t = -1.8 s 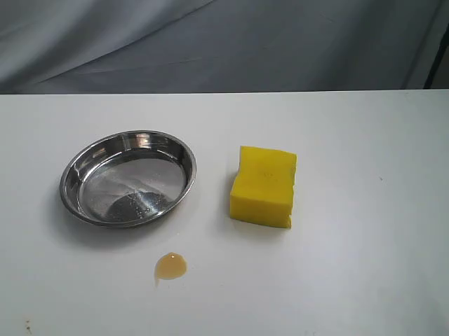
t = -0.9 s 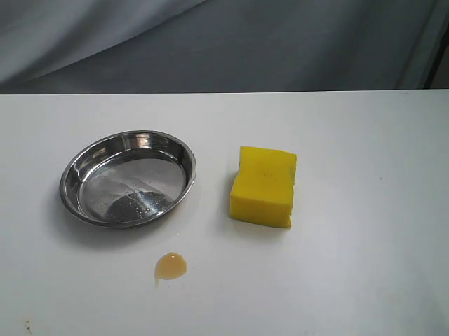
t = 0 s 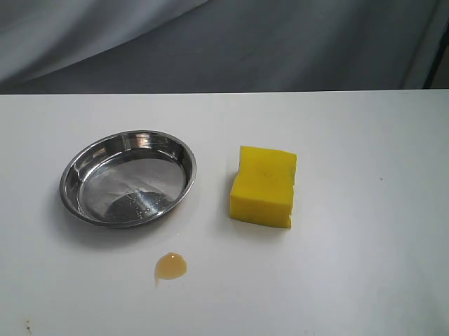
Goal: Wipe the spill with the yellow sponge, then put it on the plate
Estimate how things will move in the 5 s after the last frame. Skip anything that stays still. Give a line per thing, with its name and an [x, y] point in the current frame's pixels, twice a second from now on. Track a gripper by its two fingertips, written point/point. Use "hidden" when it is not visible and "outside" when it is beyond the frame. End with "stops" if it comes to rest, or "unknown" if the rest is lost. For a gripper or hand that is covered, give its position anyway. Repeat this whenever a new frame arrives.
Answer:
robot's right gripper: outside outside outside outside outside outside [434, 157]/[434, 157] [367, 186]/[367, 186] [347, 195]/[347, 195] [321, 210]/[321, 210] [293, 190]/[293, 190]

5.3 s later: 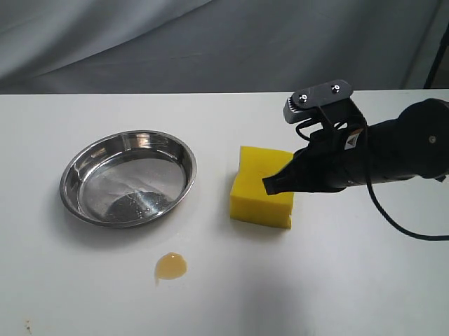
yellow sponge: [263, 186] [263, 186] [263, 186] [263, 186] [263, 186] [264, 186] [265, 186] [266, 189] [273, 192] [298, 198] [275, 222]
robot's right gripper: [289, 173]/[289, 173] [289, 170]/[289, 170] [264, 183]/[317, 156] [259, 188]/[312, 165] [247, 182]/[302, 172] [233, 176]/[287, 170] [236, 190]/[286, 167] [253, 192]/[270, 183] [266, 183]/[277, 177] [291, 200]/[300, 193] [263, 229]/[269, 219]

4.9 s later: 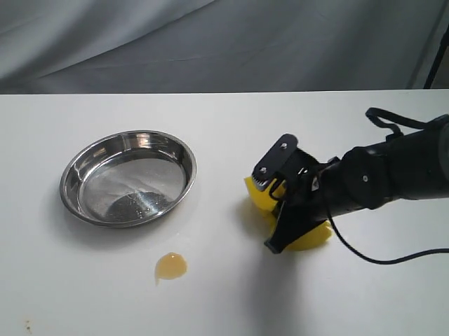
yellow sponge: [288, 212] [223, 260] [180, 274] [156, 274] [163, 290] [207, 246] [227, 213] [210, 253] [194, 294] [222, 261] [267, 212]
robot's right gripper: [277, 219]/[283, 210] [217, 273]/[221, 261] [174, 280]/[179, 266] [150, 279]/[155, 265] [145, 303]/[150, 290] [218, 254]/[223, 245] [223, 209]/[228, 199] [200, 276]/[208, 268] [191, 307]/[197, 299] [228, 260]/[235, 255] [268, 213]/[275, 211]

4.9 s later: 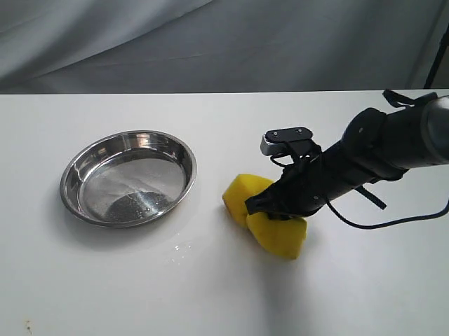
yellow sponge: [265, 216] [282, 190] [286, 182] [244, 207] [197, 250] [151, 275] [196, 254] [237, 233] [231, 227] [225, 221] [218, 218]
robot's right gripper: [268, 215]/[275, 213] [279, 150]/[286, 148] [282, 187]/[289, 188] [228, 215]/[235, 215] [188, 252]/[195, 251] [138, 279]/[145, 276] [188, 262]/[196, 262] [246, 235]/[253, 235] [283, 210]/[289, 211] [275, 212]/[281, 212] [217, 221]/[223, 219]

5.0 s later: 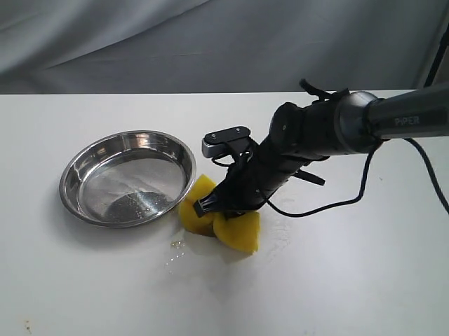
yellow sponge: [220, 215] [192, 258] [219, 224] [246, 191] [276, 163] [277, 136] [253, 153] [207, 149] [157, 131] [142, 148] [146, 169]
robot's right gripper: [219, 221]/[224, 219] [191, 262]/[197, 259] [190, 260]/[196, 256] [237, 191]/[243, 189] [279, 170]/[285, 169] [281, 138]/[287, 137] [272, 162]/[277, 162] [194, 143]/[199, 141] [151, 116]/[157, 112] [136, 149]/[155, 139] [99, 166]/[137, 145]

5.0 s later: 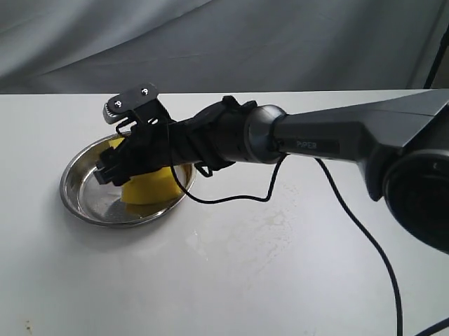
robot's right gripper: [99, 166]/[137, 145] [104, 94]/[108, 92] [227, 107]/[227, 107] [362, 125]/[362, 125] [410, 175]/[410, 175] [437, 199]/[437, 199] [439, 199]/[439, 199] outside outside outside outside

